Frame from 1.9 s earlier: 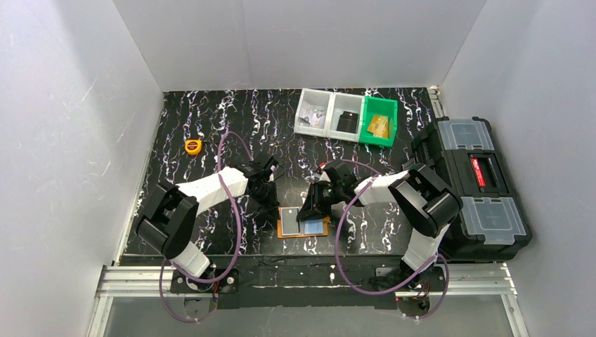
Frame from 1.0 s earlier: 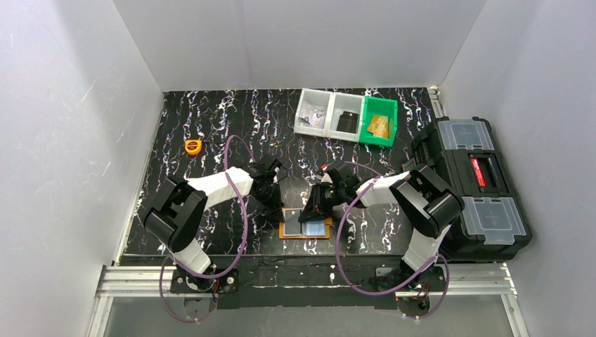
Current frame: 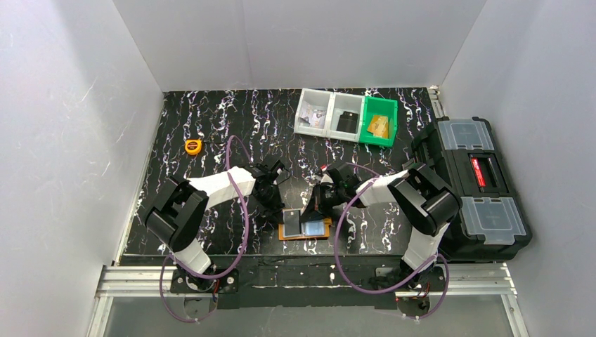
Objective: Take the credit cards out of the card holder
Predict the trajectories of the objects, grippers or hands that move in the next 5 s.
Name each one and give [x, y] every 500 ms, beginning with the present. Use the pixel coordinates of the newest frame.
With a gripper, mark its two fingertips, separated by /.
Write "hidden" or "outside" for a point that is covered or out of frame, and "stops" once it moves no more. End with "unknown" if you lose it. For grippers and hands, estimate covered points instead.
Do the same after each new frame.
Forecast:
black credit card: [292, 222] [293, 222] [293, 222] [293, 222] [293, 222] [296, 222] [300, 222] [300, 222] [300, 221] [306, 219] [313, 217]
robot's right gripper: [300, 220]/[300, 220] [303, 219]/[303, 219] [304, 215]/[306, 216] [300, 219]/[303, 221] [301, 223]/[302, 223] [306, 222]/[306, 222] [309, 221]/[310, 222] [303, 221]/[307, 224] [305, 222]/[306, 223] [313, 219]/[313, 219] [319, 217]/[320, 217]

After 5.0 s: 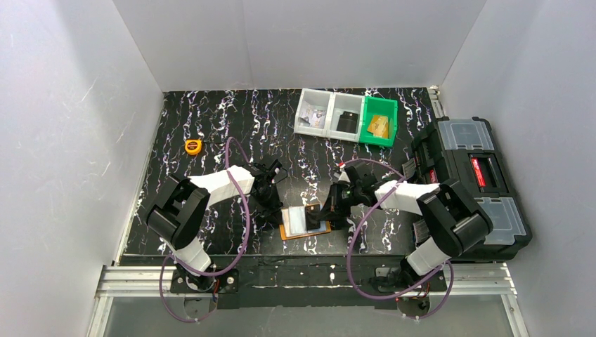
black credit card: [313, 217] [318, 214] [328, 183] [338, 148] [346, 121] stops
robot's left gripper: [281, 223]/[281, 223] [276, 219]/[276, 219] [270, 202]/[288, 199] [268, 197]/[294, 193] [266, 199]/[292, 196] [263, 200]/[289, 197] [262, 199]/[289, 195] [264, 194]/[290, 190] [257, 200]/[283, 196] [248, 212]/[274, 206] [240, 215]/[267, 207]
robot's right gripper: [318, 218]/[318, 218] [322, 216]/[322, 216] [324, 200]/[324, 200] [342, 142]/[342, 142] [350, 114]/[350, 114] [347, 110]/[349, 112] [341, 98]/[358, 112] [338, 124]/[359, 138] [321, 180]/[344, 188] [300, 221]/[320, 221] [285, 220]/[302, 220]

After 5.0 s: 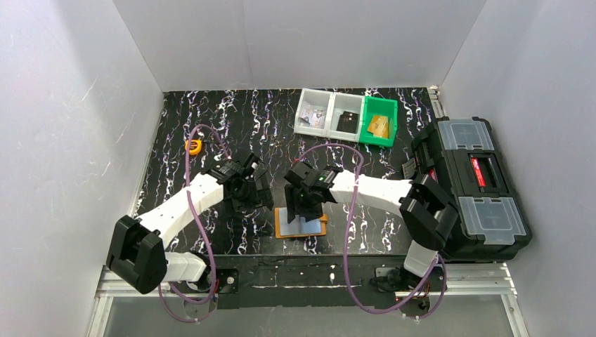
robot's left gripper: [244, 215]/[270, 209] [236, 219]/[262, 209] [245, 221]/[270, 211] [262, 223]/[276, 218] [275, 225]/[280, 224] [277, 228]/[281, 227] [284, 230]/[284, 230] [285, 230]/[285, 230] [281, 224]/[282, 224] stops
robot's right gripper: [288, 220]/[306, 220] [280, 222]/[297, 220] [289, 225]/[294, 224] stops

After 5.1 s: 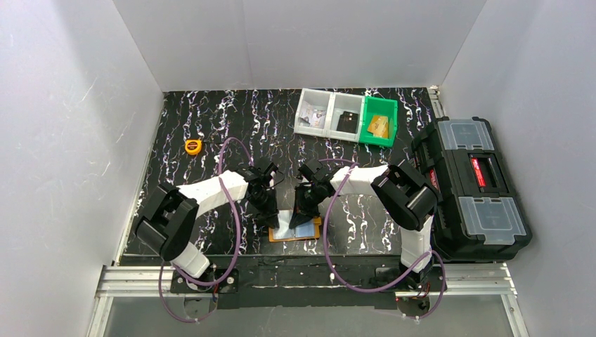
orange card holder: [294, 225] [294, 225] [298, 224] [304, 219] [310, 215] [314, 213] [317, 213] [319, 212] [320, 211] stops
robot's left gripper: [276, 227]/[279, 227] [284, 228]/[284, 228] [287, 225]/[287, 225] [294, 219]/[294, 219] [305, 214]/[305, 214] [309, 212]/[309, 211] [311, 213]/[314, 212] [315, 210]/[320, 208] [321, 208]/[331, 204] [327, 203]/[341, 197] [334, 204]/[349, 196]
robot's right gripper: [291, 227]/[291, 227] [285, 225]/[293, 228] [292, 218]/[304, 222] [302, 208]/[315, 211] [312, 210]/[326, 213] [326, 210]/[340, 214] [330, 214]/[338, 216] [330, 214]/[338, 216] [333, 212]/[340, 214] [344, 209]/[352, 211] [349, 209]/[357, 211]

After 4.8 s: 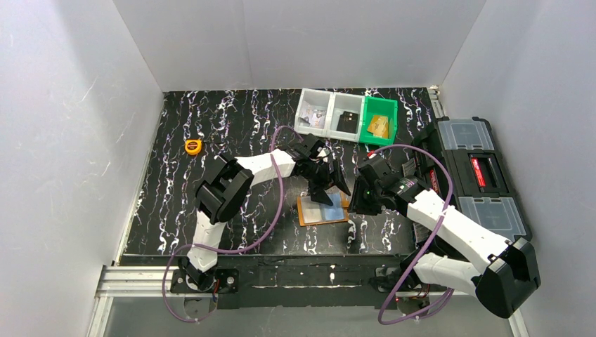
orange card holder: [323, 209] [323, 209] [323, 209] [323, 209] [321, 210] [307, 217] [305, 219] stops
robot's left gripper: [335, 203]/[350, 195] [336, 197]/[353, 188] [280, 193]/[294, 187] [269, 206]/[282, 200] [269, 207]/[282, 201] [276, 211]/[286, 207] [287, 218]/[293, 217] [293, 218]/[293, 218] [291, 215]/[291, 215] [304, 207]/[313, 205] [309, 211]/[319, 208]
robot's right gripper: [349, 209]/[357, 211] [346, 209]/[355, 211] [313, 201]/[328, 203] [305, 212]/[322, 212] [305, 216]/[316, 215] [300, 223]/[301, 223] [300, 224]/[300, 224] [298, 222]/[302, 222] [300, 208]/[311, 208] [321, 209]/[332, 210] [330, 211]/[341, 213]

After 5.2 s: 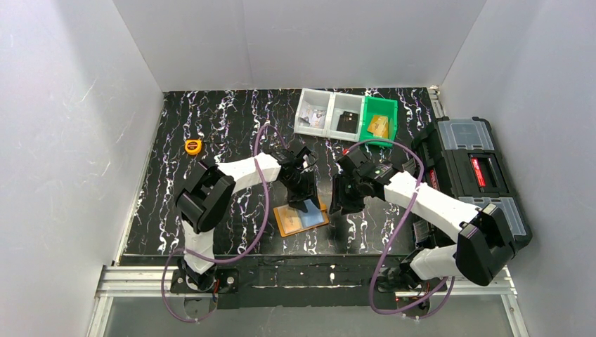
robot's left gripper: [309, 211]/[319, 208] [287, 201]/[298, 199] [280, 212]/[281, 212] [280, 218]/[280, 218] stops
robot's right gripper: [330, 211]/[341, 213] [313, 208]/[324, 209] [295, 211]/[303, 212] [292, 214]/[300, 215] [294, 220]/[301, 222] [296, 225]/[300, 227] [298, 224]/[300, 226] [299, 224]/[300, 224] [305, 223]/[305, 223] [308, 223]/[308, 223] [310, 223]/[311, 223]

